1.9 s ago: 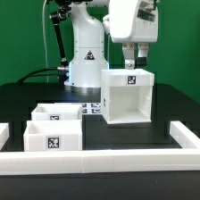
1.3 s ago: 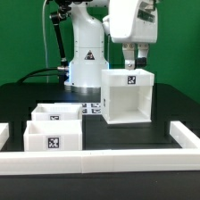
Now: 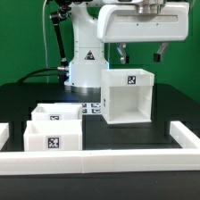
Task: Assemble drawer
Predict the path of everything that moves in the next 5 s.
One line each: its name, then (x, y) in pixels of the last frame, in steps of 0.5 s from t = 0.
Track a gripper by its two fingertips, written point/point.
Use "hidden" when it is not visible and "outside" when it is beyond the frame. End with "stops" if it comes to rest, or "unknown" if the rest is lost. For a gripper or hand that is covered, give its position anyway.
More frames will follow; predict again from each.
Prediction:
white drawer housing: (127, 96) (127, 96) (127, 96) (128, 96) (129, 96) (127, 98) (126, 99) (127, 107) (130, 114) (136, 119) (139, 118)
gripper: (129, 62)/(155, 61) (134, 67)/(159, 64) (136, 74)/(161, 72) (139, 80)/(158, 78) (147, 79)/(150, 79) (148, 79)/(149, 79) (146, 82)/(147, 82) (149, 88)/(151, 88) (155, 94)/(157, 93) (164, 98)/(166, 98) (167, 96)/(170, 96)

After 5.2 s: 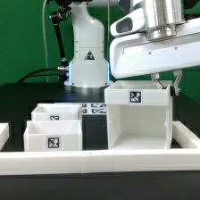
white drawer housing: (139, 116) (143, 115) (147, 115) (152, 118) (162, 121) stops
gripper: (169, 96)/(171, 95) (164, 94)/(166, 94) (164, 91)/(166, 91) (162, 94)/(163, 94) (172, 97)/(173, 97) (171, 99)/(175, 98) (159, 93)/(179, 87) (145, 76)/(174, 68) (133, 78)/(167, 71) (120, 80)/(156, 71) (96, 83)/(130, 78)

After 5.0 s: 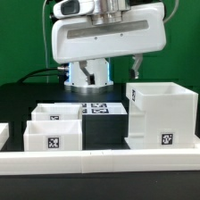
white drawer tray: (53, 138) (53, 138) (53, 138) (53, 138) (53, 138) (53, 138) (53, 138) (55, 137) (57, 135) (74, 132) (79, 134)
gripper: (96, 83)/(130, 78) (86, 86)/(120, 81) (64, 102)/(98, 98) (61, 122)/(94, 118) (59, 139)/(92, 136) (66, 140)/(86, 138) (75, 139)/(77, 139) (76, 137)/(78, 137) (76, 132)/(77, 131) (80, 129)/(81, 128) (78, 130)/(79, 129)

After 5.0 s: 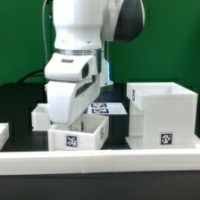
white drawer tray: (79, 134) (88, 136) (99, 137) (109, 138) (113, 137) (113, 135) (113, 137) (117, 137) (122, 137) (125, 137) (127, 137)
gripper: (78, 130)/(79, 129) (80, 131)/(80, 130) (93, 134)/(93, 133) (94, 136)/(94, 135) (99, 136)/(99, 135) (97, 132)/(97, 132) (100, 135)/(100, 134) (101, 135)/(101, 134) (107, 135)/(107, 135) (112, 135)/(112, 135) (112, 135)/(112, 135)

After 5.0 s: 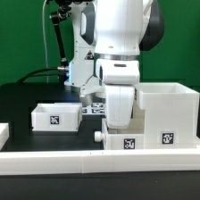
white drawer tray: (127, 137) (126, 138) (126, 138) (126, 138) (126, 138) (126, 138) (127, 138) (136, 138) (150, 138) (153, 138) (155, 137)
gripper: (112, 135)/(112, 135) (112, 130)/(109, 120) (102, 118)/(99, 107) (91, 121)/(88, 109) (75, 136)/(73, 122) (90, 144)/(88, 129) (98, 146)/(95, 130) (112, 144)/(108, 129) (129, 143)/(123, 128) (131, 142)/(125, 126) (100, 139)/(99, 124)

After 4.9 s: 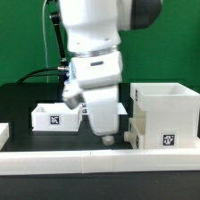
white drawer tray: (57, 117) (57, 117) (57, 117) (57, 117) (57, 117) (57, 117) (57, 117) (57, 117) (57, 117) (60, 117) (68, 115)
gripper: (110, 142)/(107, 126) (76, 126)/(80, 113) (68, 119)/(75, 107) (63, 119)/(80, 107) (54, 106)/(80, 99) (55, 105)/(84, 100) (60, 105)/(88, 102) (63, 116)/(90, 113) (64, 121)/(90, 118) (77, 120)/(80, 120) (80, 120)/(82, 119)

